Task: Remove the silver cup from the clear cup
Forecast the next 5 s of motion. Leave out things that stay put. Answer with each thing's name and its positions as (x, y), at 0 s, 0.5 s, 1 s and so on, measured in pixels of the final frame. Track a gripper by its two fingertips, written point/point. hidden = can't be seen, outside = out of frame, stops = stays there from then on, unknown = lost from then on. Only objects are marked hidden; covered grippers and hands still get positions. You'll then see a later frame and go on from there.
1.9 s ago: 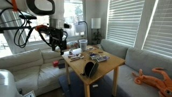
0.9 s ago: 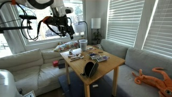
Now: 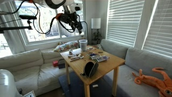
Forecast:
clear plastic cup: (83, 45) (83, 45) (83, 45) (83, 45) (83, 45) (83, 45) (84, 45) (89, 42) (94, 42) stops
silver cup: (83, 46) (83, 46) (83, 46) (83, 46) (83, 46) (83, 46) (84, 46) (89, 43) (94, 43) stops
gripper: (81, 33)/(75, 30) (83, 38)/(80, 36) (83, 40)/(81, 38) (85, 40)/(83, 38) (87, 42)/(85, 41) (86, 42)/(85, 41) (86, 42)/(86, 42) (89, 37)/(89, 37) (94, 35)/(94, 35) (95, 34)/(94, 34) (90, 36)/(90, 36)

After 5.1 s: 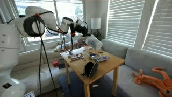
clear plastic cup: (94, 42) (93, 42) (95, 40) (99, 41) (98, 37) (92, 34) (91, 35) (91, 37) (88, 40) (86, 41) (85, 40)
silver cup: (94, 43) (93, 43) (92, 42) (86, 54) (84, 56) stops
purple ball: hidden hidden hidden (90, 48) (92, 48) (94, 47) (94, 46) hidden hidden hidden hidden
small dark toy: hidden hidden (88, 52) (83, 50) stops
gripper: (90, 35)/(90, 35) (88, 36)/(88, 36) (89, 36)/(89, 36) (94, 38)/(94, 38) (93, 32)/(93, 32) (88, 26)/(88, 26) (88, 26)/(88, 27) (89, 30)/(88, 30) (90, 33)/(90, 33) (87, 37)/(87, 37) (88, 37)/(88, 36)

